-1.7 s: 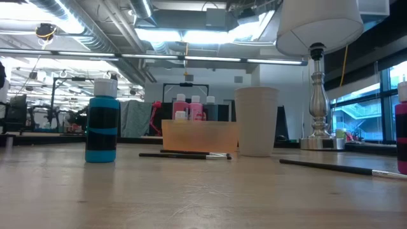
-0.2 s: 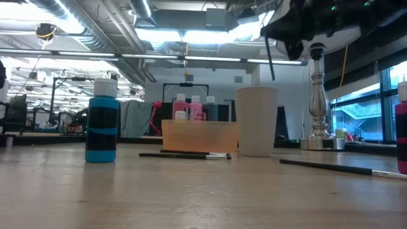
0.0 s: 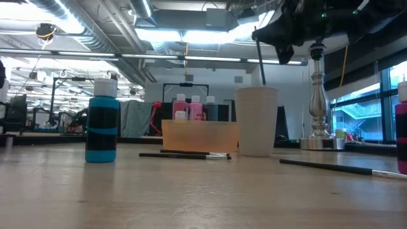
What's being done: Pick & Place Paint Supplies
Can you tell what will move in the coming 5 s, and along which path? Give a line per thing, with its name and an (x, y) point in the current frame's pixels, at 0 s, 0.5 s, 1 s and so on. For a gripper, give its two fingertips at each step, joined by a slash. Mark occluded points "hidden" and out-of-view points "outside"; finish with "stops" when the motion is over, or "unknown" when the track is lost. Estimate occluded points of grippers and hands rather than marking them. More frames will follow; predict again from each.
black paintbrush: (260, 57) (261, 80) (257, 101) hidden hidden hidden hidden hidden hidden hidden hidden
robot's left gripper: outside outside outside outside outside outside outside (115, 1)/outside outside (119, 15)/outside (120, 43)/(91, 26)
robot's right gripper: (251, 37)/(251, 38) (247, 57)/(247, 57) (249, 56)/(248, 61) (252, 28)/(249, 40) outside outside outside outside outside outside outside

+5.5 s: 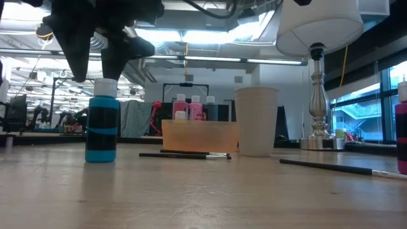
blue paint bottle: (102, 121) (102, 121) (102, 121) (102, 121) (103, 121) (99, 115) (112, 73) (136, 44) (158, 51) (176, 68) (180, 95)
robot's left gripper: (107, 91)/(80, 82) (115, 93)/(87, 84) (119, 96)/(92, 89) (121, 99)/(94, 92) (118, 99)/(97, 94) (115, 100)/(100, 95) (117, 59)/(105, 52) (143, 22)/(138, 18) (158, 41)/(154, 39) (177, 54)/(174, 53) (182, 85)/(178, 84)

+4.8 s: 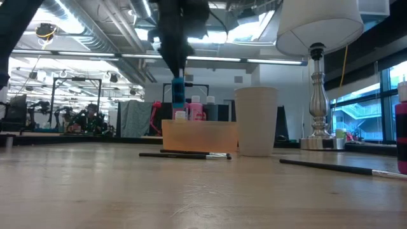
blue paint bottle: (179, 88) (181, 106) (181, 113) (180, 120) (180, 123) (179, 128) (176, 129) stops
robot's left gripper: (181, 78)/(177, 76) (186, 97)/(183, 96) (186, 102)/(182, 101) (183, 109)/(179, 108) (182, 113)/(178, 112) (182, 119)/(177, 118) (179, 121)/(174, 118) (179, 110)/(173, 109) (180, 78)/(175, 79) (165, 20)/(161, 14) outside

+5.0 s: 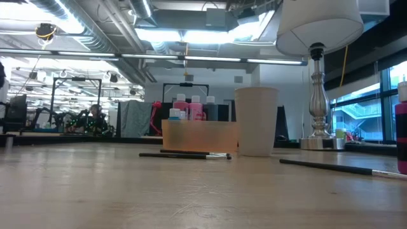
robot's left gripper: (122, 1)/outside outside outside outside outside outside outside outside outside outside outside

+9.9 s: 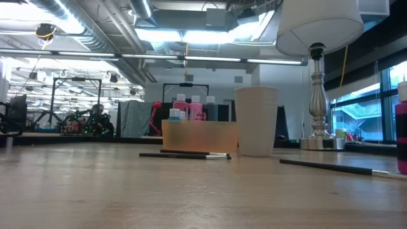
yellow paint bottle: hidden hidden (127, 8) (140, 27) (156, 54) (168, 80) (174, 96) (175, 106) (174, 115) (173, 125) (173, 128)
robot's left gripper: outside outside outside (135, 16)/(139, 8) (151, 46)/(153, 40) (168, 70)/(170, 66) (172, 88)/(173, 85) (172, 98)/(173, 96) (173, 107)/(174, 105) (172, 114)/(172, 113) (173, 115)/(173, 113)

